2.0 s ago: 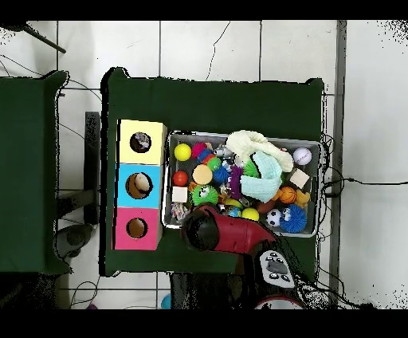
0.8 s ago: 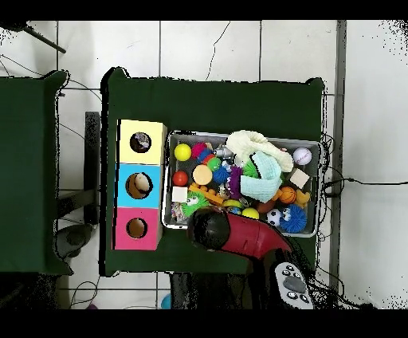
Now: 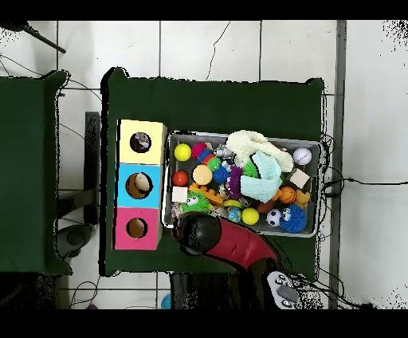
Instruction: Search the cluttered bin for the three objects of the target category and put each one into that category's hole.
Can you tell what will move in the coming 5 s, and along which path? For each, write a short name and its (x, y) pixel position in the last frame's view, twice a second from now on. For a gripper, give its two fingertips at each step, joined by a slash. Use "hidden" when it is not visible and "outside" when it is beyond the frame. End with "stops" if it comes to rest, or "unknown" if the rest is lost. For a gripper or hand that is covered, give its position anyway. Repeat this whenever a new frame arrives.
gripper: (183, 227)/(196, 227) (183, 222)/(195, 222) (178, 222)/(190, 222) (170, 219)/(182, 221) (171, 218)/(183, 220) (175, 216)/(184, 217) (181, 216)/(181, 216) (178, 223)/(178, 223) (176, 210)/(176, 210) (180, 170)/(180, 170) (176, 152)/(176, 152)

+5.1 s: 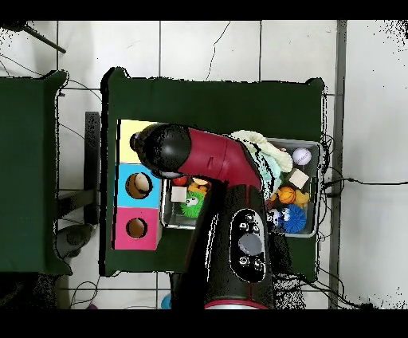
gripper: (174, 151)/(174, 151) (152, 152)/(152, 152) (149, 156)/(149, 156) (156, 154)/(156, 154) (140, 157)/(140, 157) (132, 158)/(132, 158) (138, 156)/(138, 156) (143, 147)/(143, 147) (145, 146)/(145, 146) (144, 144)/(145, 144) (137, 142)/(147, 144)

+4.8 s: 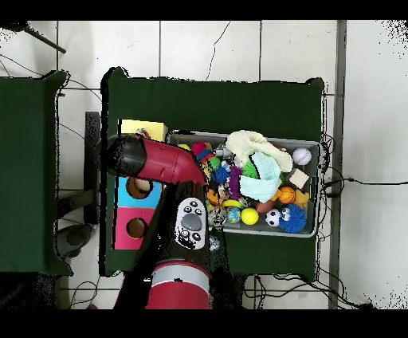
gripper: (138, 143)/(147, 145) (136, 142)/(147, 144) (136, 142)/(147, 144) (143, 144)/(143, 144) (144, 144)/(144, 144) (134, 141)/(147, 143) (135, 139)/(148, 141) (139, 135)/(147, 137) (144, 133)/(144, 133) (137, 132)/(151, 134) (136, 136)/(149, 138)

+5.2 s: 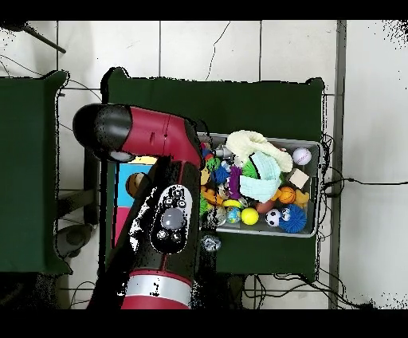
gripper: (129, 141)/(144, 143) (122, 133)/(137, 135) (133, 120)/(149, 122) (150, 120)/(166, 122) (159, 120)/(159, 120) (158, 115)/(158, 115) (158, 113)/(158, 113) (161, 100)/(161, 100) (162, 99)/(162, 99) (163, 109)/(163, 109) (164, 117)/(164, 117)

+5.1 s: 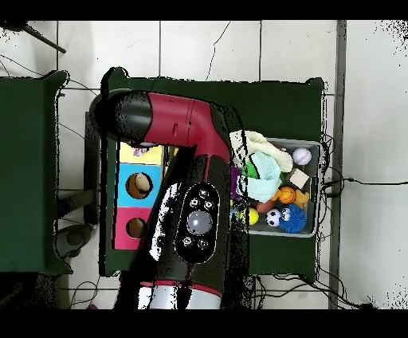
gripper: (164, 117)/(164, 117) (164, 118)/(164, 118) (162, 117)/(162, 117) (159, 117)/(159, 117) (160, 116)/(160, 116) (160, 119)/(160, 119) (149, 118)/(149, 118) (148, 126)/(148, 126) (151, 130)/(151, 130) (152, 131)/(152, 131) (154, 132)/(154, 132)

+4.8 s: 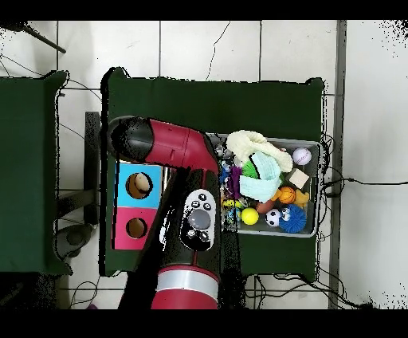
gripper: (153, 131)/(153, 131) (154, 133)/(154, 133) (147, 132)/(147, 132) (147, 131)/(147, 131) (148, 134)/(148, 134) (148, 134)/(148, 134) (148, 134)/(148, 134) (145, 136)/(145, 136) (143, 145)/(143, 145) (145, 145)/(145, 145) (148, 139)/(148, 139)

